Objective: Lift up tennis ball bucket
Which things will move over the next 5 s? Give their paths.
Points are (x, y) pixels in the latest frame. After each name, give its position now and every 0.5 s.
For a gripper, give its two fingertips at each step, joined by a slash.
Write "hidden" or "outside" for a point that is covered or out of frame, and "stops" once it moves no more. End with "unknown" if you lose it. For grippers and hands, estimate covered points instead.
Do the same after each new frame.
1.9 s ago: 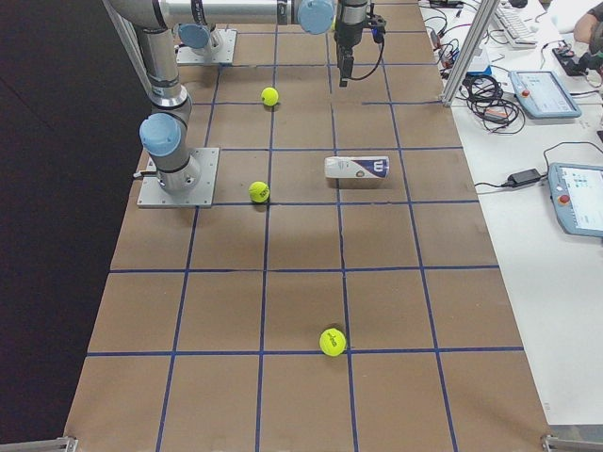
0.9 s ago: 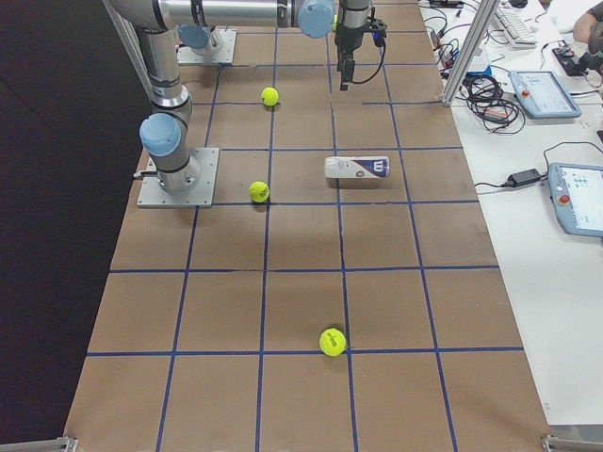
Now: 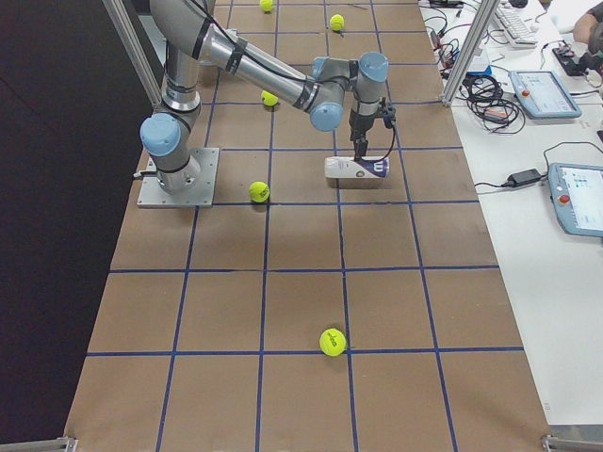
white tennis ball can: (357, 168) (357, 168) (359, 160) (363, 144) (366, 129) (362, 100) (363, 92) (366, 96) stops
robot's left gripper: outside outside outside outside outside outside outside outside outside outside (358, 5)/(365, 9)
robot's right gripper: (353, 142)/(357, 160) (358, 156)/(361, 174) (358, 159)/(361, 177) (359, 160)/(362, 172) (366, 131)/(373, 139) (363, 88)/(376, 92) (356, 84)/(370, 83) (356, 92)/(370, 89) (353, 91)/(375, 86) (365, 69)/(388, 63) (369, 59)/(393, 62)

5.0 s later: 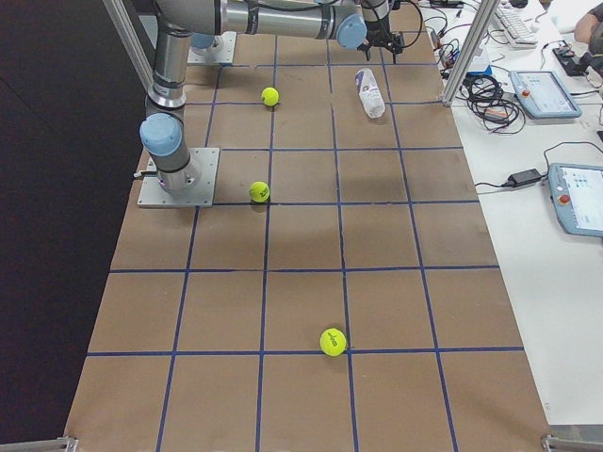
white tennis ball can: (370, 93) (369, 94) (369, 94) (368, 95) (368, 97) (370, 90) (374, 76) (375, 64) (374, 55) (370, 56) (366, 58)
robot's left gripper: (359, 5)/(365, 9) (369, 42)/(377, 41) (368, 65)/(375, 62) (364, 71)/(371, 69) (363, 76)/(369, 73) (363, 75)/(365, 74) (371, 52)/(372, 52) (376, 40)/(377, 40) (371, 40)/(370, 40) (361, 44)/(361, 45) (360, 46)/(360, 47)
robot's right gripper: (369, 59)/(393, 62) (350, 57)/(366, 72) (330, 67)/(338, 87) (327, 72)/(330, 92) stops

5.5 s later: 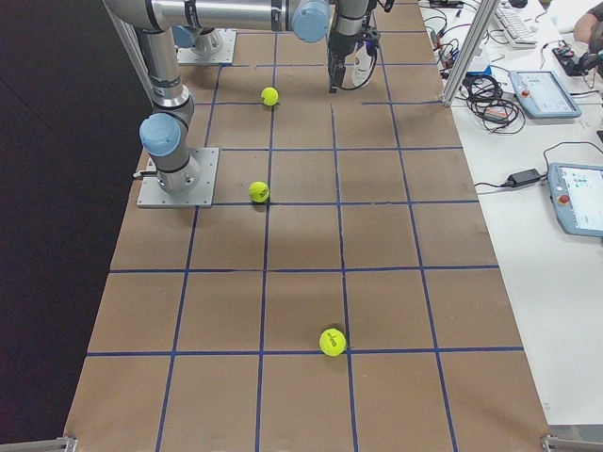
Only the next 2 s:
robot's left gripper: (363, 31)/(360, 40) outside outside outside outside

